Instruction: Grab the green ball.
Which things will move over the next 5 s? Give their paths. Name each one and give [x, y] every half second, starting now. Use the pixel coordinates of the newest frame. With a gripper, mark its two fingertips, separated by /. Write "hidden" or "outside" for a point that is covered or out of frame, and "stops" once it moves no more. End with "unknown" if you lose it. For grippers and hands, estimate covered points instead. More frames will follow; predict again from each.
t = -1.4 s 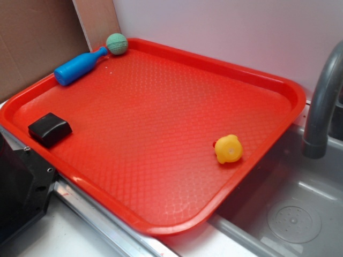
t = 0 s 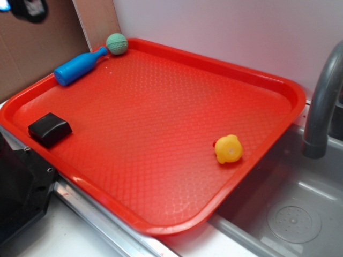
blue plastic bottle: [78, 67] [78, 67] [78, 67] [78, 67] [78, 67] [78, 68] [78, 69] [82, 73] [83, 74] [81, 69] [76, 72]
robot's right gripper: [7, 13]/[36, 21] [38, 25]/[68, 32] [51, 30]/[80, 38] [51, 29]/[81, 38] [84, 36]/[110, 47] [97, 47]/[121, 58] [102, 47]/[130, 55] [95, 43]/[128, 42] [107, 44]/[138, 43] [106, 46]/[135, 47] [113, 46]/[129, 47]

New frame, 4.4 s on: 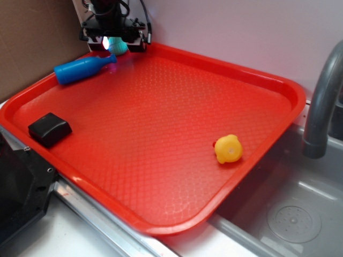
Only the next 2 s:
green ball: [117, 44] [115, 43] [108, 38] [87, 22] [64, 4]
blue plastic bottle: [82, 69] [78, 70] [72, 82] [71, 91] [71, 91]
robot's right gripper: [107, 45]/[136, 46] [111, 46]/[129, 47] [108, 43]/[122, 45] [81, 31]/[94, 35] [61, 6]/[70, 7]

